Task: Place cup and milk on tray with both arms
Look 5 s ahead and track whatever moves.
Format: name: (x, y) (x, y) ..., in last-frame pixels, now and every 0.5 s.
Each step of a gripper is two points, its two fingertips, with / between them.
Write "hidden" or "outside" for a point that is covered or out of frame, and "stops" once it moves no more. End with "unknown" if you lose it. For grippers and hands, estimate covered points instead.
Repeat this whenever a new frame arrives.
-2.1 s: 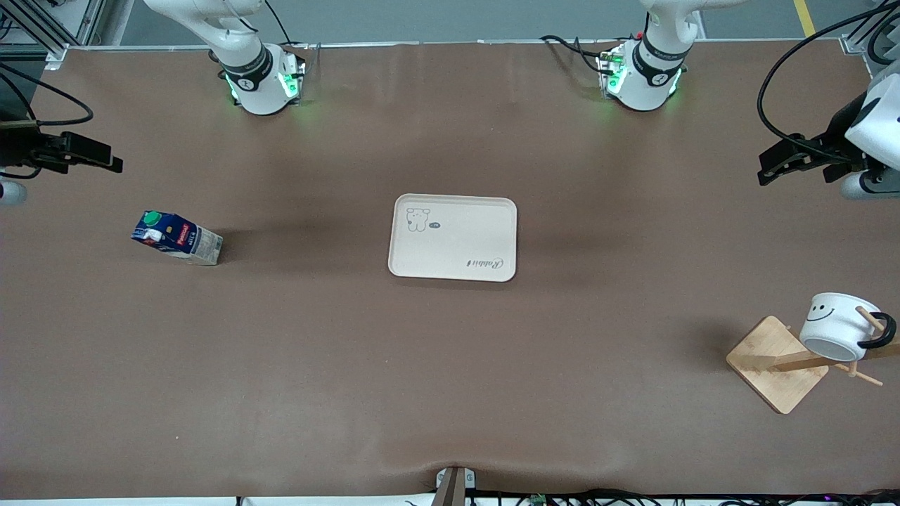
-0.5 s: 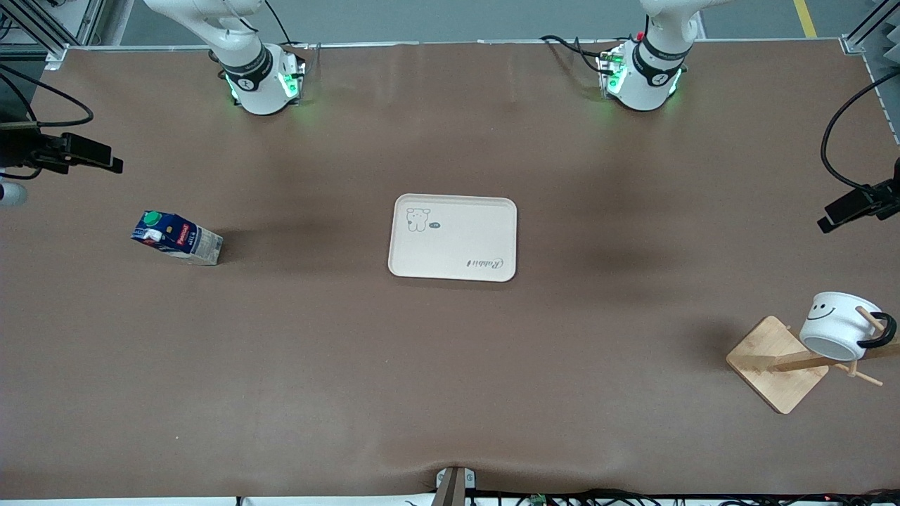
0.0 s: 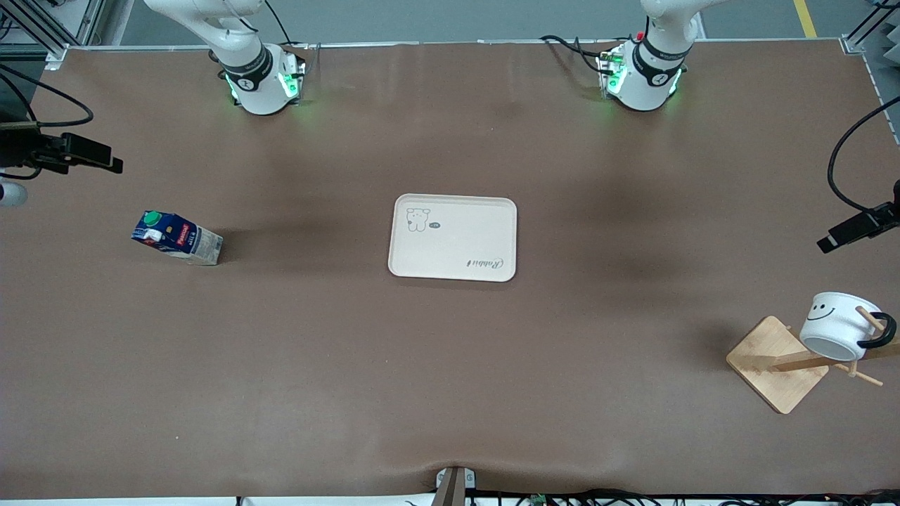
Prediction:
white smiley mug: (842, 326) (842, 326) (842, 326) (842, 326) (842, 326) (841, 335) (841, 336) (844, 338) (842, 334) (835, 329) (812, 309)
robot's left gripper: (823, 248)/(864, 234) (819, 261)/(857, 247) (824, 272)/(865, 263) (842, 292)/(880, 280) (832, 313)/(867, 302) (812, 322)/(847, 313) (806, 321)/(833, 316) (807, 321)/(816, 320) (806, 321)/(812, 321) (801, 313)/(806, 313) (788, 295)/(793, 295)

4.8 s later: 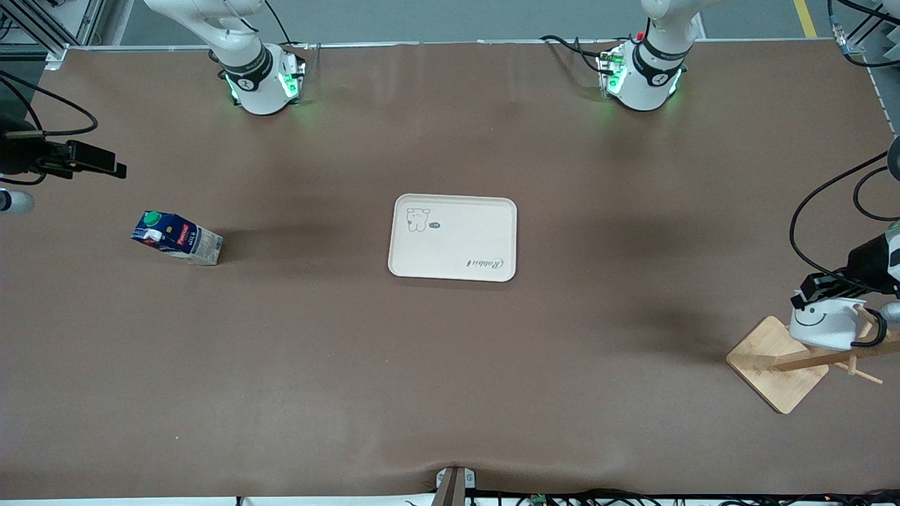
white smiley mug: (828, 320) (793, 296) (743, 279) (678, 260) (605, 241) (549, 226) (520, 221) (506, 219) (496, 221) stops
robot's left gripper: (795, 304)/(800, 304) (775, 285)/(780, 285) (730, 268)/(734, 267) (672, 258)/(676, 256) (585, 242)/(588, 239) (536, 237)/(539, 234) (504, 235)/(507, 231) (491, 230)/(493, 227) (478, 230)/(481, 228) (479, 234)/(482, 232) (476, 253)/(496, 235)

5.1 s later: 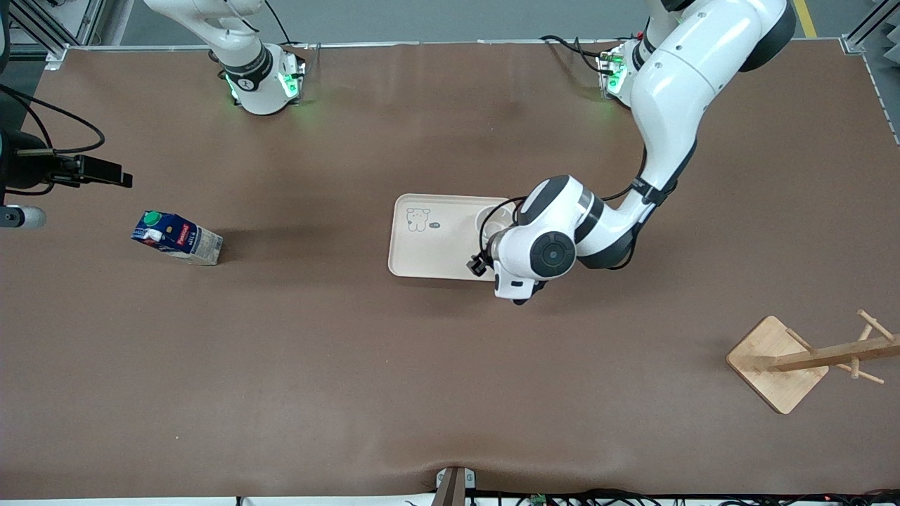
blue and white milk carton: (179, 238) (179, 238) (179, 238) (179, 238) (179, 238) (179, 238) (179, 238) (179, 238) (180, 237) (189, 223) (240, 215)
robot's left gripper: (475, 257)/(498, 236) (531, 281)/(566, 257) (648, 294)/(693, 278) (690, 292)/(743, 280) (702, 283)/(755, 270) (723, 261)/(781, 252) (782, 211)/(842, 205) (776, 172)/(835, 167) (777, 172)/(835, 167) (776, 171)/(835, 165) (756, 167)/(814, 160)
robot's right gripper: (81, 182)/(129, 182) (81, 185)/(128, 186) (81, 187)/(128, 188) (76, 190)/(124, 191) (77, 194)/(125, 196) (111, 221)/(155, 224) (110, 227)/(152, 232) (119, 234)/(158, 241) (141, 232)/(173, 237) (151, 218)/(176, 221) (203, 213)/(227, 213)

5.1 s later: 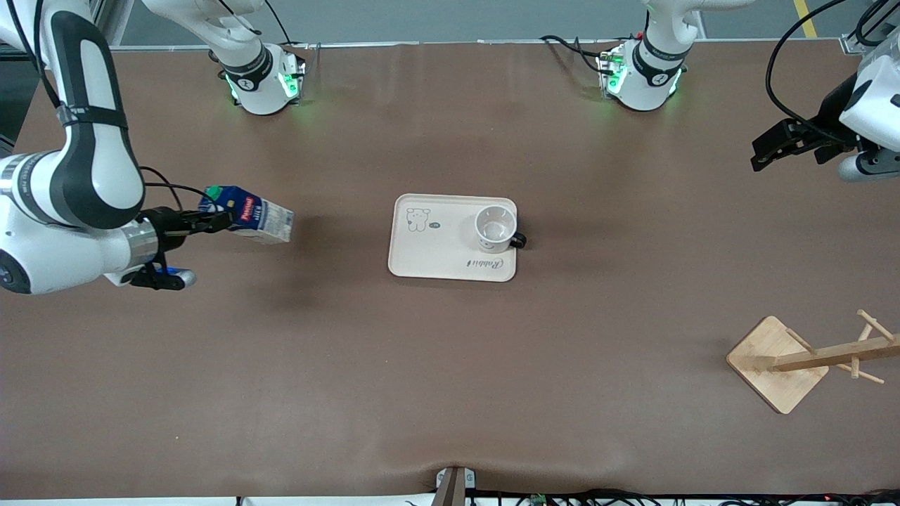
blue and white milk carton: (247, 215) (329, 221) (361, 224) (392, 226) (406, 228) stops
robot's right gripper: (211, 212)/(234, 213) (295, 215)/(320, 216) (366, 216)/(391, 218) (378, 214)/(400, 216) (387, 218)/(408, 220) (387, 218)/(408, 221) (386, 218)/(408, 221) (377, 216)/(416, 222) (381, 215)/(420, 220) (342, 207)/(384, 215) (230, 193)/(269, 208)

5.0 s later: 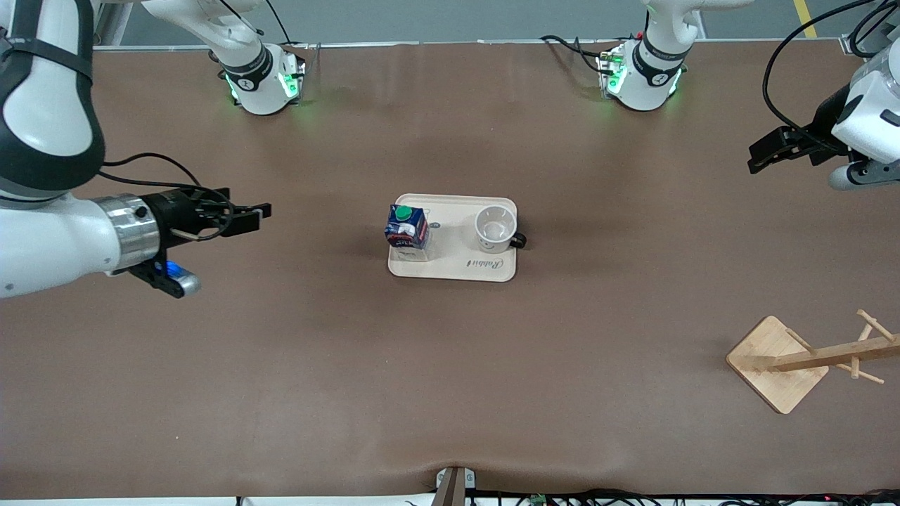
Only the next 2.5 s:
robot's right gripper: (232, 193)/(270, 207) (140, 195)/(189, 202) (82, 192)/(139, 187) (63, 170)/(122, 165) (24, 156)/(87, 149) (17, 160)/(79, 150)

